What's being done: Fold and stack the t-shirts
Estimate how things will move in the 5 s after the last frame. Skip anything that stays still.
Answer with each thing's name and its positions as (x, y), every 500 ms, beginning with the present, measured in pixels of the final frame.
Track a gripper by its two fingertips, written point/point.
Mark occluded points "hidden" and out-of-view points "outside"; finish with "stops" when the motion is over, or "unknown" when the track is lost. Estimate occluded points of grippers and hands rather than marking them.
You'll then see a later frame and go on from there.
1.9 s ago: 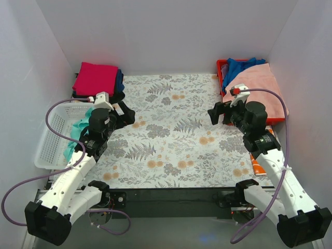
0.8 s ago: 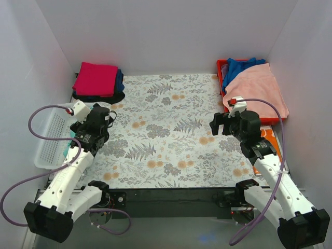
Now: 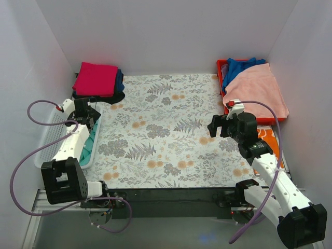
teal t-shirt: (83, 136) (84, 136) (87, 130) (94, 125) (111, 116) (130, 112) (135, 128) (139, 130) stops
white plastic basket: (69, 135) (69, 135) (69, 135) (69, 135) (69, 135) (73, 135) (85, 133) (91, 131) stops
robot's left gripper: (84, 129)/(94, 117) (91, 122)/(91, 121) (78, 93)/(79, 92) (104, 83)/(105, 82) (112, 75)/(113, 75) (167, 84)/(168, 84) (193, 132)/(194, 132) (182, 129)/(197, 130) (154, 111)/(172, 108) (121, 122)/(136, 113) (110, 122)/(123, 111)
robot's right gripper: (208, 125)/(224, 122) (208, 126)/(224, 123) (210, 125)/(227, 122) (221, 110)/(240, 111) (221, 109)/(239, 111) (221, 114)/(239, 115) (223, 119)/(242, 120) (223, 123)/(241, 124) (209, 127)/(226, 125) (168, 138)/(182, 129) (139, 137)/(150, 125)

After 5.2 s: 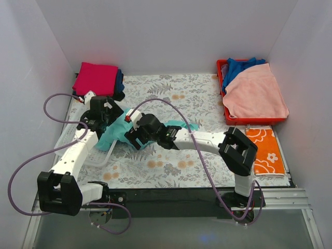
teal t-shirt: (140, 130) (138, 130) (131, 130) (150, 113) (183, 132) (182, 149) stops
white plastic basket: (92, 131) (92, 131) (92, 131) (92, 131) (90, 130) (86, 130) (79, 129) (73, 129) stops
robot's left gripper: (108, 121)/(120, 110) (96, 120)/(108, 107) (95, 121)/(107, 108) (101, 118)/(112, 109) (134, 120)/(144, 116) (131, 123)/(141, 117) (116, 128)/(126, 121) (123, 130)/(133, 124) (145, 152)/(154, 150) (151, 156)/(160, 154) (161, 149)/(162, 148)
robot's right gripper: (130, 141)/(140, 128) (122, 133)/(123, 131) (125, 118)/(125, 118) (162, 94)/(162, 94) (186, 124)/(186, 124) (185, 136)/(185, 136) (181, 140)/(181, 140) (180, 141)/(180, 141) (180, 140)/(180, 140) (181, 141)/(181, 141) (183, 142)/(183, 142)

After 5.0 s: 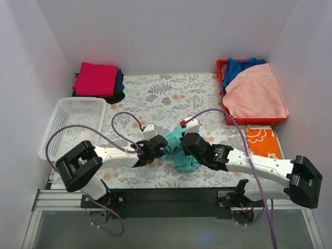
teal t-shirt: (181, 149) (173, 142) (165, 130) (170, 123) (171, 116) (171, 110) (173, 109) (169, 109) (169, 129) (169, 138) (170, 138)
robot's left gripper: (159, 149)/(160, 149) (131, 137)/(132, 137) (111, 111)/(112, 110) (110, 107)/(112, 106) (107, 92)/(108, 91) (118, 91)/(119, 90) (125, 78)/(126, 77) (119, 82)/(121, 81) (112, 146)/(125, 136) (124, 154)/(138, 145) (128, 156)/(142, 147)
robot's right gripper: (184, 142)/(184, 142) (199, 139)/(199, 139) (205, 117)/(205, 117) (213, 108)/(213, 108) (211, 94)/(211, 94) (210, 88)/(210, 88) (209, 77)/(209, 77) (205, 80)/(205, 80) (201, 146)/(202, 146) (206, 147)/(210, 147) (214, 142)/(218, 142)

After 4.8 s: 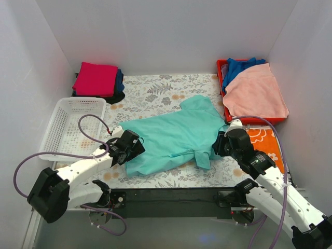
teal t-shirt: (170, 138) (171, 139) (171, 140) (172, 150) (173, 153) stops
robot's left gripper: (127, 158)/(142, 149) (127, 156)/(141, 146) (129, 156)/(141, 144) (121, 164)/(133, 151) (118, 146)/(134, 134) (116, 130)/(127, 124) (119, 133)/(127, 129) (122, 131)/(123, 131) (121, 133)/(122, 133) stops
robot's right gripper: (213, 145)/(217, 145) (206, 136)/(210, 135) (199, 148)/(201, 148) (198, 163)/(199, 163) (203, 149)/(205, 149) (203, 149)/(205, 148) (202, 148)/(204, 148) (202, 147)/(204, 147) (200, 106)/(204, 106) (203, 104)/(206, 104) (198, 106)/(202, 105)

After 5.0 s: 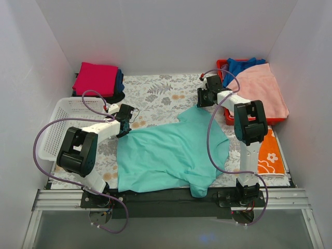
teal t-shirt: (172, 153) (172, 153) (172, 153) (172, 153) (172, 153) (172, 153) (172, 153) (172, 153) (173, 149) (171, 127) (169, 116)
robot's left gripper: (121, 134)/(122, 133) (121, 134)/(122, 133) (121, 134)/(122, 133) (121, 134)/(122, 133) (121, 134)/(123, 133) (121, 134)/(123, 133) (121, 134)/(123, 133) (122, 134)/(123, 133) (120, 126)/(122, 125) (105, 104)/(107, 103) (80, 97)/(81, 96)
robot's right gripper: (198, 106)/(202, 105) (197, 109)/(201, 108) (196, 105)/(201, 104) (198, 103)/(199, 102) (196, 106)/(204, 105) (198, 103)/(206, 101) (198, 108)/(205, 106) (199, 106)/(199, 106) (210, 104)/(210, 104) (230, 88)/(230, 88) (261, 82)/(261, 82)

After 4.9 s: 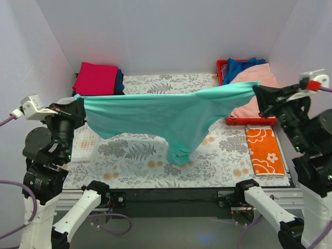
teal t-shirt: (169, 116) (171, 122) (173, 105) (174, 89) (175, 114) (169, 136) (166, 132) (165, 129) (165, 134) (165, 139) (165, 141)
robot's left gripper: (81, 97)/(82, 97) (94, 82)/(95, 81) (97, 64)/(99, 63) (74, 77)/(75, 76) (80, 57)/(81, 56) (119, 109)/(120, 108) (117, 97)/(118, 96) (115, 95)/(116, 94) (115, 106)/(116, 105) (116, 116)/(117, 115) (112, 117)/(119, 111)
robot's right gripper: (254, 83)/(254, 83) (240, 62)/(240, 62) (235, 41)/(235, 41) (265, 59)/(265, 59) (263, 49)/(263, 49) (207, 83)/(207, 83) (202, 77)/(202, 77) (205, 81)/(205, 81) (208, 100)/(208, 100) (209, 122)/(209, 122) (212, 123)/(216, 123)

